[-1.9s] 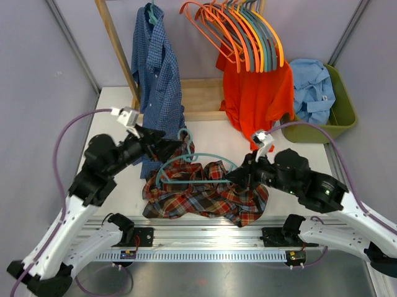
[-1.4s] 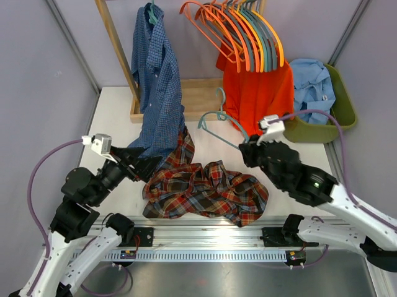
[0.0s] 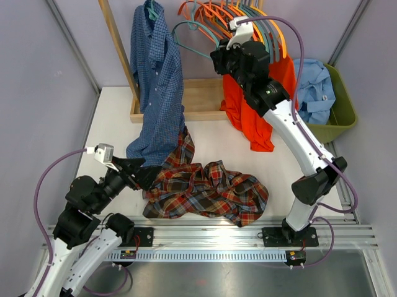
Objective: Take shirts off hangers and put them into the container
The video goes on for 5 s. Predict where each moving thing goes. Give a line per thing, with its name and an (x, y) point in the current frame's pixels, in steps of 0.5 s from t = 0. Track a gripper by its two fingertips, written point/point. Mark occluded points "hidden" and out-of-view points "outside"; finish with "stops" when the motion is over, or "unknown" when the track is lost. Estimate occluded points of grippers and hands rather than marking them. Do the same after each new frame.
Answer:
teal plastic hanger: (195, 35) (201, 20) (203, 18) (204, 25) (207, 27) stops
red plaid shirt: (202, 188) (202, 188) (202, 188) (202, 188) (202, 188) (202, 188) (202, 188) (213, 184) (223, 179) (215, 178) (220, 172)
robot's left gripper: (145, 159)/(161, 165) (146, 159)/(162, 165) (145, 160)/(161, 166) (145, 160)/(161, 166) (145, 160)/(162, 166) (150, 163)/(166, 167) (151, 163)/(167, 167) (154, 163)/(168, 167) (162, 162)/(175, 166) (160, 163)/(173, 168) (159, 164)/(172, 169)
robot's right gripper: (213, 53)/(216, 52) (221, 39)/(225, 38) (220, 35)/(224, 34) (216, 56)/(220, 56) (191, 134)/(212, 124) (215, 191)/(235, 186) (220, 193)/(235, 193) (245, 192)/(247, 192) (261, 166)/(262, 166) (208, 175)/(228, 169) (218, 175)/(238, 173)

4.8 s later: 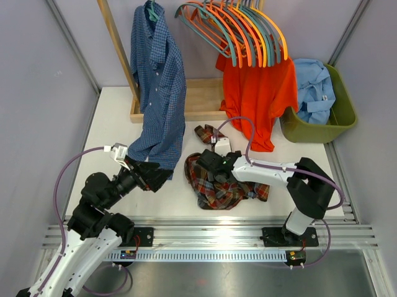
red plaid shirt: (222, 176) (217, 167) (232, 159) (277, 152) (310, 113) (337, 47) (330, 63) (322, 82) (316, 94) stops
robot's left gripper: (159, 163)/(172, 169) (160, 164)/(173, 169) (160, 165)/(173, 170) (160, 165)/(173, 170) (161, 163)/(174, 169) (161, 160)/(174, 166) (161, 160)/(174, 166) (161, 160)/(174, 166) (159, 163)/(172, 168) (153, 164)/(167, 171) (146, 168)/(160, 175)
robot's right gripper: (218, 174)/(238, 171) (214, 167)/(215, 167) (243, 162)/(245, 163) (311, 149)/(313, 151) (341, 73)/(343, 76) outside (365, 14)/(367, 17) (309, 92)/(320, 103) (333, 59)/(350, 77) (286, 53)/(310, 58) (184, 89)/(204, 77)

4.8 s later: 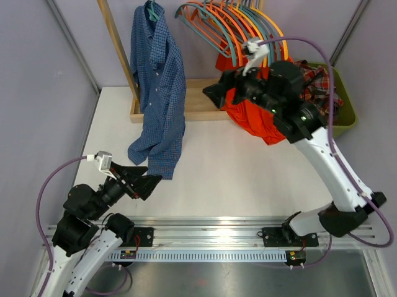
dark blue checked shirt: (159, 93) (159, 93) (159, 93) (161, 92) (163, 92) (165, 91) (183, 97) (201, 104) (209, 147) (206, 156) (205, 157)
teal plastic hanger: (153, 30) (153, 30) (153, 30) (157, 28) (161, 26) (165, 25) (185, 37) (206, 50) (208, 141) (201, 159) (199, 151)
robot's left gripper: (147, 167)/(161, 174) (145, 168)/(159, 176) (143, 169)/(157, 176) (139, 171)/(152, 179) (139, 171)/(152, 179) (139, 171)/(152, 179) (140, 170)/(153, 179) (141, 168)/(155, 176) (156, 148)/(169, 152) (188, 149)/(201, 153) (189, 147)/(205, 149)
robot's right gripper: (205, 89)/(225, 79) (173, 71)/(195, 60) (163, 58)/(185, 47) (162, 46)/(180, 39) (169, 43)/(172, 42) (181, 36)/(184, 35) (203, 30)/(206, 29) (224, 60)/(228, 59) (234, 145)/(236, 144) (222, 168)/(225, 166) (218, 171)/(221, 169)

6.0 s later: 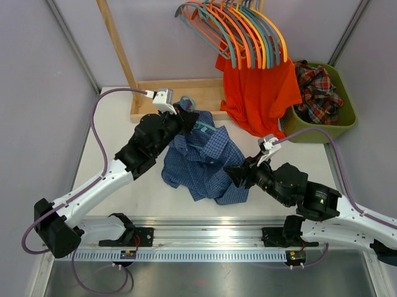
teal plastic hanger: (197, 130) (186, 126) (176, 131) (175, 152) (179, 168) (180, 171) (182, 170) (185, 151) (187, 100) (189, 50) (191, 26)
robot's left gripper: (195, 113)/(197, 113) (176, 107)/(178, 107) (154, 114)/(156, 114) (162, 126)/(163, 126) (166, 151)/(167, 151) (174, 155)/(175, 155) (175, 149)/(176, 149) (164, 139)/(182, 141) (139, 147)/(157, 150) (141, 157)/(159, 159) (142, 159)/(160, 162)
robot's right gripper: (224, 167)/(233, 162) (232, 167)/(232, 167) (237, 168)/(237, 168) (221, 179)/(224, 178) (226, 167)/(248, 159) (200, 180)/(216, 167) (203, 176)/(204, 175) (208, 173)/(210, 171) (214, 135)/(217, 133) (212, 63)/(215, 62) (208, 42)/(211, 41)

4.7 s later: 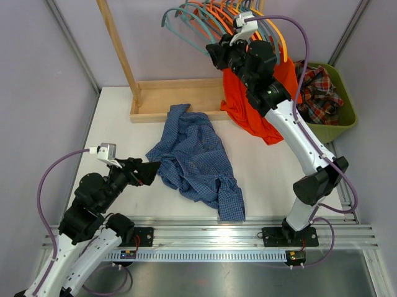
dark blue checked shirt: (197, 161) (197, 161) (197, 161) (194, 159) (213, 157) (259, 156) (303, 129) (342, 84) (351, 61) (327, 92) (326, 101)
robot's left gripper: (142, 159)/(159, 161) (143, 159)/(160, 162) (144, 161)/(162, 163) (145, 164)/(162, 166) (144, 166)/(160, 168) (150, 166)/(166, 168) (157, 164)/(172, 166) (156, 158)/(172, 162) (156, 158)/(171, 161) (159, 157)/(175, 160) (160, 160)/(174, 163)
robot's right gripper: (209, 46)/(212, 45) (209, 44)/(212, 43) (184, 126)/(203, 116) (181, 171)/(199, 164) (198, 159)/(198, 159) (280, 139)/(280, 139) (346, 120)/(346, 120) outside outside (331, 80)/(331, 80) (318, 101)/(319, 101)

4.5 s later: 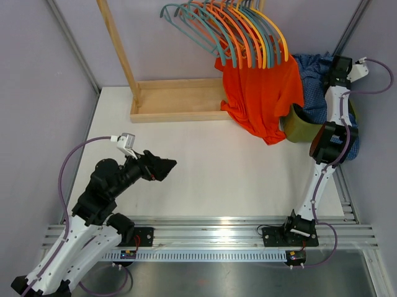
dark blue checked shirt: (325, 97) (326, 102) (325, 99) (326, 100) (329, 106) (329, 108) (329, 110) (329, 109) (328, 105) (326, 99) (330, 93)
green plastic bin: (318, 105) (318, 105) (318, 105) (319, 107) (321, 114) (321, 117) (322, 119) (322, 117) (321, 112) (319, 107) (319, 107)
robot's left gripper: (160, 158)/(175, 160) (160, 161)/(173, 164) (159, 161)/(172, 165) (164, 161)/(177, 165) (165, 163)/(176, 167) (166, 164)/(178, 168) (167, 165)/(179, 168) (170, 164)/(181, 168) (167, 164)/(178, 169) (162, 169)/(174, 174) (162, 169)/(174, 174)
robot's right gripper: (329, 84)/(329, 84) (317, 100)/(320, 103) (321, 82)/(335, 96) (324, 109)/(337, 126) (319, 134)/(331, 152) (326, 139)/(338, 157) (323, 146)/(337, 166) (324, 161)/(337, 179) (329, 149)/(341, 165) (349, 149)/(349, 149) (354, 111)/(354, 111)

